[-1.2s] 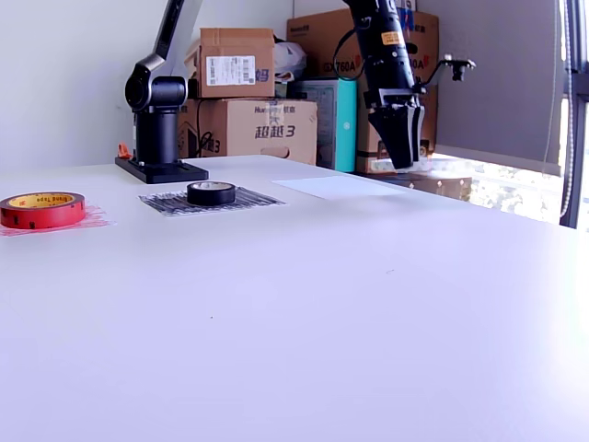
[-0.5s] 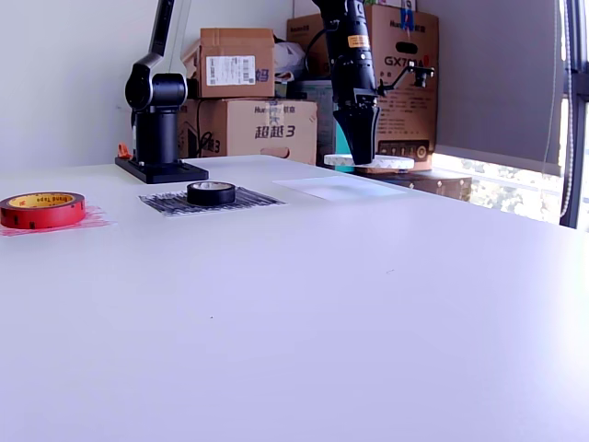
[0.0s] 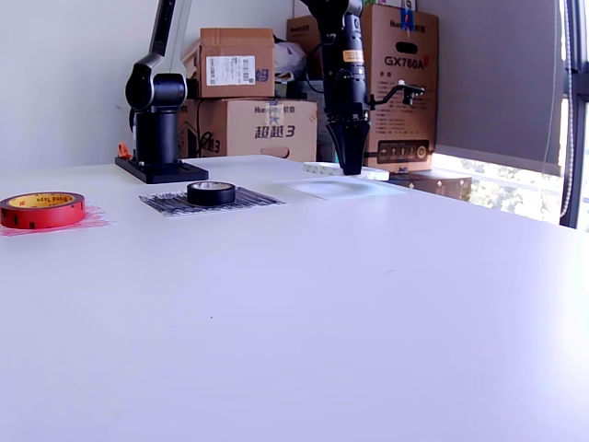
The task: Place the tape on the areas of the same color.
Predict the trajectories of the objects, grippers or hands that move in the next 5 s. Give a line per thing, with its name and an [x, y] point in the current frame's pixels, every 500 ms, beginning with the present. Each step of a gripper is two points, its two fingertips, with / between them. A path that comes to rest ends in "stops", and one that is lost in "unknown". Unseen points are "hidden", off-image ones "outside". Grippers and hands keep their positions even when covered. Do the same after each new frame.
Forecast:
white tape roll: [346, 171] [341, 172] [340, 177] [339, 182] stops
black robot gripper: [352, 175]/[351, 169] [349, 177]/[346, 171] [347, 180]/[344, 175] [345, 184]/[342, 178] [347, 168]/[346, 163] [358, 124]/[361, 120] [368, 80]/[375, 76] [280, 34]/[310, 34] outside outside outside

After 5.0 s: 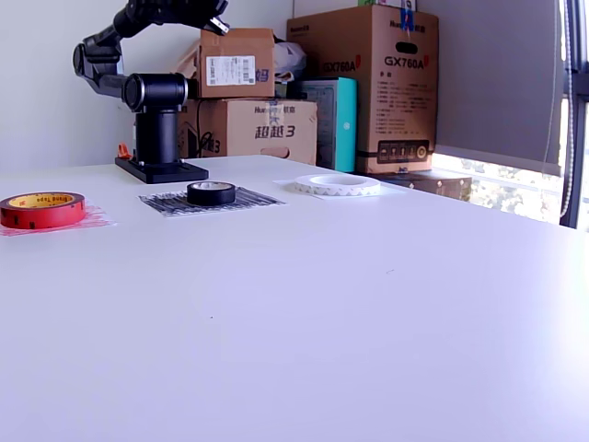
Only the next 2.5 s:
black robot gripper: outside [166, 0]/[222, 39] [160, 13]/[227, 64] [160, 16]/[228, 65] [159, 32]/[224, 80] [159, 39]/[223, 86]

